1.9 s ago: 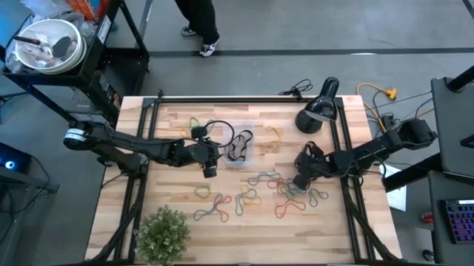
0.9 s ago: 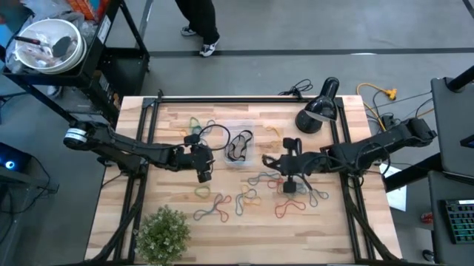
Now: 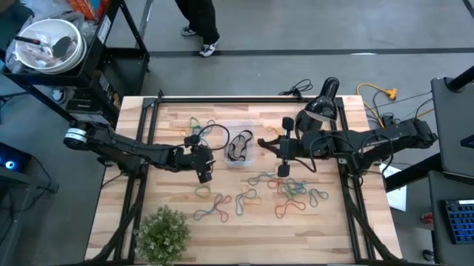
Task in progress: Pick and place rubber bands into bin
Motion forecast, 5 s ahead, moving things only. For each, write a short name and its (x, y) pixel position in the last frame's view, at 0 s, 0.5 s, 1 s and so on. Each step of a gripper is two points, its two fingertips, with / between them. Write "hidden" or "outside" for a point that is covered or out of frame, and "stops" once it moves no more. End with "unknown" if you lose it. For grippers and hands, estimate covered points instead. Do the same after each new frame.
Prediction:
black rubber band: (261, 143) (248, 145) (235, 142) (232, 138) (234, 140) (236, 141) stops
robot's left gripper: (212, 152)/(215, 160) (212, 151)/(215, 159) (212, 151)/(215, 159) (212, 151)/(214, 159) (212, 151)/(214, 159) (212, 151)/(214, 159) (210, 151)/(213, 159) (202, 157)/(204, 164) (202, 157)/(205, 164) (202, 159)/(205, 166) (203, 165)/(203, 166)
robot's right gripper: (261, 145)/(261, 144) (249, 146)/(249, 146) (233, 143)/(234, 143) (230, 136)/(230, 135) (230, 139)/(230, 139) (234, 143)/(234, 140) (237, 148)/(237, 139) (253, 170)/(250, 161) (262, 181)/(258, 174) stops

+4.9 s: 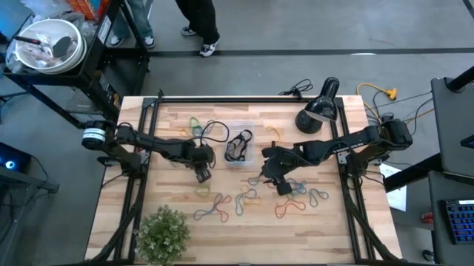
robot's left gripper: (203, 164)/(204, 166) (208, 168)/(208, 168) (216, 167)/(216, 167) (231, 152)/(231, 152) (236, 138)/(236, 138) (236, 137)/(236, 139) (235, 135)/(236, 141) (231, 136)/(232, 141) (225, 143)/(226, 149) (226, 151)/(227, 156) (226, 160)/(227, 166)
robot's right gripper: (263, 182)/(261, 176) (263, 182)/(261, 177) (263, 182)/(261, 177) (263, 182)/(262, 178) (263, 182)/(262, 178) (263, 182)/(262, 178) (267, 176)/(266, 173) (276, 150)/(276, 147) (278, 148)/(277, 144) stops

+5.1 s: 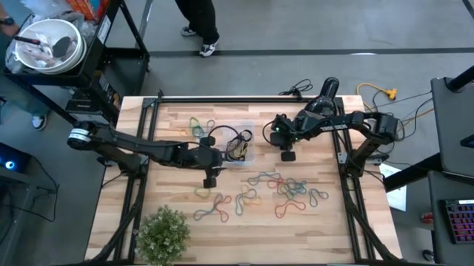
yellow rubber band: hidden hidden (273, 137) (265, 140) (252, 144) (239, 148) stops
robot's left gripper: (226, 161)/(227, 167) (214, 166)/(215, 172) (208, 164)/(209, 170) (199, 163)/(200, 168) (190, 159)/(192, 165) (177, 156)/(180, 161) (174, 156)/(177, 161) (169, 159)/(173, 163) (170, 162)/(173, 166) (172, 161)/(175, 165) (175, 161)/(178, 165)
robot's right gripper: (279, 146)/(279, 144) (277, 141)/(277, 141) (273, 137)/(273, 137) (262, 140)/(262, 140) (244, 143)/(244, 143) (238, 143)/(238, 143) (243, 147)/(242, 140) (255, 158)/(253, 151) (265, 164)/(262, 158) (274, 161)/(272, 156) (275, 161)/(273, 156)

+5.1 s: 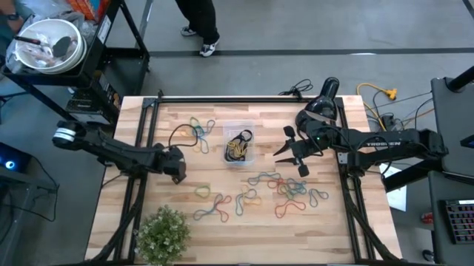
robot's left gripper: (174, 161)/(177, 165) (179, 166)/(179, 166) (209, 159)/(209, 159) (229, 137)/(229, 137) (243, 136)/(243, 136) (241, 136)/(241, 137) (232, 133)/(234, 139) (208, 130)/(212, 134) (203, 153)/(205, 159) (204, 177)/(205, 183) (204, 180)/(204, 186)

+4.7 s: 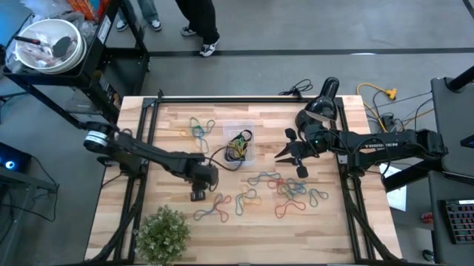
robot's left gripper: (205, 178)/(205, 184) (207, 182)/(207, 188) (206, 185)/(206, 191) (206, 187)/(206, 188) (213, 185)/(213, 185) (229, 170)/(229, 170) (235, 148)/(235, 148) (233, 140)/(233, 140) (235, 144)/(235, 144) (235, 142)/(236, 145) (235, 145)/(237, 151)

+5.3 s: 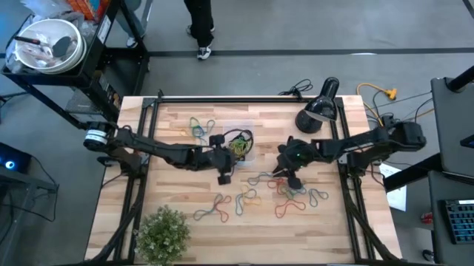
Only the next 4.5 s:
gray-blue rubber band: (264, 178) (264, 178) (264, 178) (264, 178) (263, 178) (261, 172) (258, 154) (241, 140) (235, 137) (235, 140)
robot's left gripper: (236, 155)/(237, 161) (229, 168)/(229, 175) (222, 165)/(222, 171) (221, 165)/(221, 172) (219, 165)/(220, 172) (216, 164)/(216, 171) (214, 162)/(215, 169) stops
robot's right gripper: (273, 176)/(273, 174) (266, 179)/(266, 172) (264, 179)/(263, 172) (264, 176)/(264, 172) (264, 176)/(264, 176) (261, 170)/(261, 169) (259, 149)/(259, 149) (246, 134)/(246, 134) (237, 132)/(237, 132) (242, 133)/(242, 132)

